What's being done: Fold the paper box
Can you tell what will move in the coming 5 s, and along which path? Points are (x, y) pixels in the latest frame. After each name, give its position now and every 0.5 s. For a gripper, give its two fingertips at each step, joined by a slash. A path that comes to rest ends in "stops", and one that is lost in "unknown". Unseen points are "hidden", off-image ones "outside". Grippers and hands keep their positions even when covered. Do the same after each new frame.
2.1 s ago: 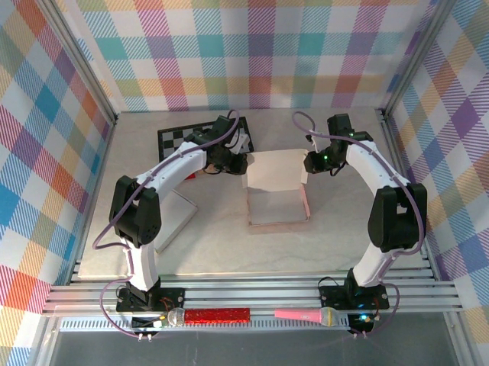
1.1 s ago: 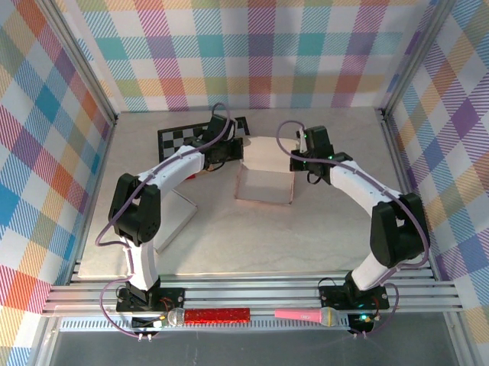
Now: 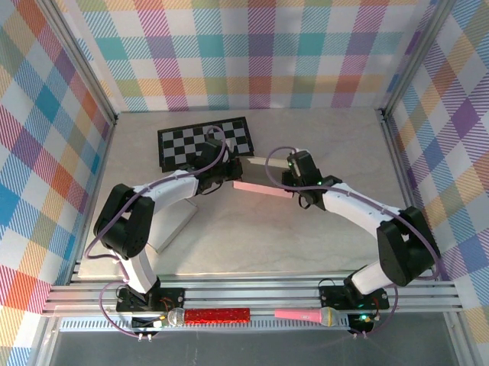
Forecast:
pink paper box: (264, 177) (269, 178) (274, 178) (279, 184) (279, 194) (278, 205) (277, 214) stops
robot's left gripper: (241, 169)/(241, 169) (245, 173)/(245, 173) (248, 176)/(248, 176) (251, 181)/(251, 181) (252, 185)/(252, 185) (254, 191)/(255, 191) (245, 212)/(250, 212) (234, 213)/(242, 212) (234, 183)/(250, 181) (245, 197)/(255, 195) (247, 206)/(253, 204)
robot's right gripper: (287, 177)/(295, 177) (276, 187)/(290, 197) (287, 165)/(298, 179) (293, 165)/(297, 180) (320, 156)/(329, 174) (303, 179)/(315, 192) (295, 208)/(306, 218) (297, 209)/(306, 217) (299, 211)/(308, 218) stops

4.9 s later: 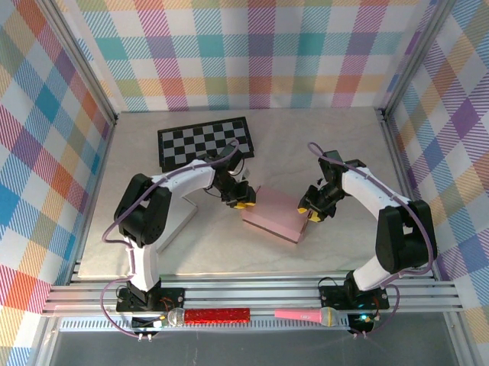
pink paper box: (276, 214) (275, 215) (275, 216) (275, 216) (275, 215) (272, 213) (271, 213) (271, 212) (273, 210) (271, 206) (267, 200)
robot's left gripper: (247, 206)/(253, 204) (243, 207)/(253, 205) (242, 212)/(252, 210) (244, 205)/(254, 203) (245, 208)/(252, 207) (243, 211)/(249, 210) (241, 213)/(246, 212) (242, 212)/(244, 212) (244, 212)/(244, 212) (242, 211)/(242, 211) (238, 207)/(238, 207)
robot's right gripper: (301, 212)/(309, 218) (301, 222)/(316, 231) (299, 223)/(309, 229) (299, 224)/(306, 227) (299, 222)/(304, 225) (296, 218)/(300, 220) (294, 216)/(300, 218) (293, 215)/(303, 219) (292, 204)/(307, 211) (288, 200)/(302, 210) (279, 194)/(289, 204)

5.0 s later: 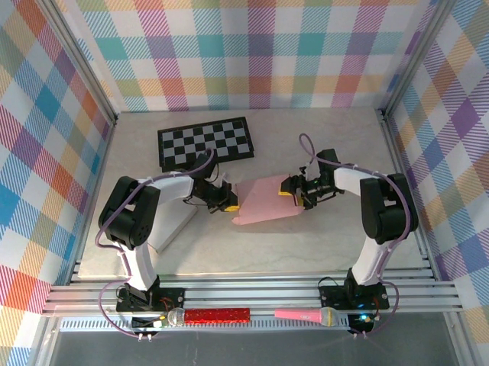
pink paper box: (267, 200) (265, 196) (266, 200) (269, 208) (272, 211) (276, 208) (277, 204) (276, 204) (276, 205) (275, 206) (271, 208)
robot's left gripper: (238, 207)/(238, 207) (231, 201)/(237, 199) (229, 188)/(236, 193) (232, 214)/(237, 227) (239, 211)/(244, 224) (250, 207)/(253, 216) (253, 206)/(256, 213) (251, 207)/(255, 214) (251, 208)/(255, 215) (251, 208)/(254, 214) (244, 210)/(247, 216)
robot's right gripper: (279, 194)/(289, 204) (277, 191)/(282, 198) (281, 193)/(285, 203) (286, 199)/(289, 210) (286, 204)/(290, 214) (287, 199)/(291, 213) (311, 172)/(315, 192) (303, 195)/(308, 209) (292, 191)/(296, 203) (293, 193)/(297, 203) (310, 164)/(320, 172)

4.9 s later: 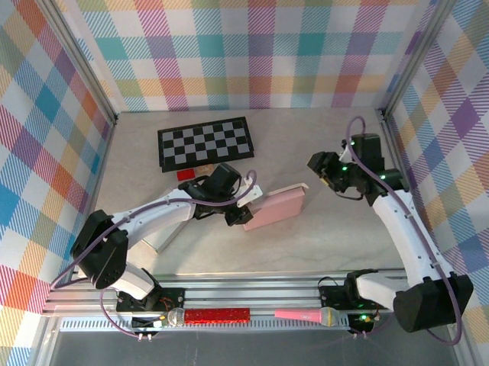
robot's left gripper: (247, 209)/(250, 215) (239, 211)/(241, 217) (239, 211)/(241, 217) (239, 211)/(241, 217) (239, 211)/(241, 217) (239, 212)/(241, 217) (239, 212)/(241, 217) (240, 211)/(242, 217) (240, 211)/(242, 217) (240, 211)/(243, 216) (234, 209)/(240, 219)
robot's right gripper: (308, 165)/(318, 175) (297, 176)/(307, 180) (291, 184)/(301, 186) (290, 188)/(297, 189) (294, 193)/(299, 193) (296, 189)/(300, 189) (294, 190)/(297, 190) (295, 189)/(299, 188) (296, 188)/(296, 188) stops

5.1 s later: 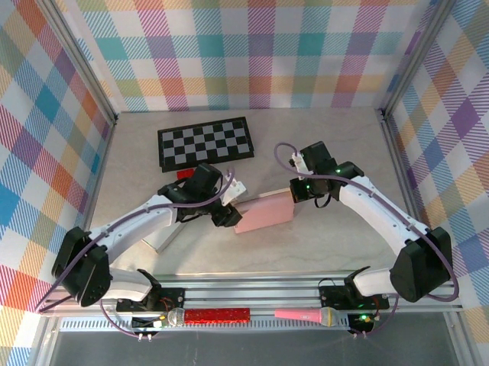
robot's left gripper: (233, 207)/(240, 216) (226, 199)/(235, 207) (222, 199)/(230, 202) (219, 204)/(226, 208) (220, 203)/(226, 206) (223, 205)/(224, 205) (226, 205)/(226, 205) stops
robot's right gripper: (294, 192)/(294, 192) (292, 195)/(292, 195) (291, 198)/(291, 198) (291, 199)/(291, 199) (290, 200)/(290, 200) (290, 200)/(290, 200) (291, 200)/(291, 200) (291, 200)/(291, 200) (291, 201)/(291, 201) (291, 202)/(291, 202) (291, 205)/(291, 205)

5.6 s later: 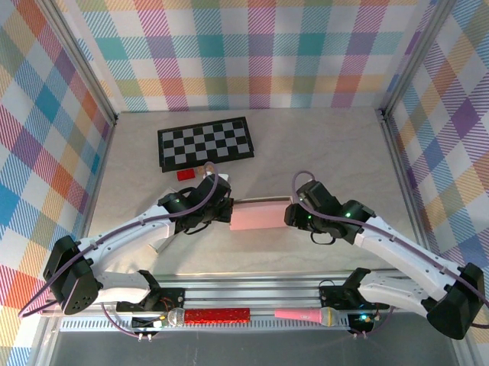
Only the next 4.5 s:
robot's left gripper: (227, 208)/(227, 208) (227, 208)/(227, 208) (228, 208)/(228, 208) (226, 208)/(228, 209) (215, 216)/(227, 215) (216, 204)/(226, 197) (224, 216)/(231, 210) stops
robot's right gripper: (289, 216)/(302, 219) (287, 197)/(299, 214) (288, 195)/(290, 214) (289, 199)/(290, 211) (289, 200)/(290, 211) (289, 200)/(290, 212) (289, 201)/(290, 213) (289, 207)/(291, 217) (284, 193)/(289, 215) (279, 199)/(283, 217)

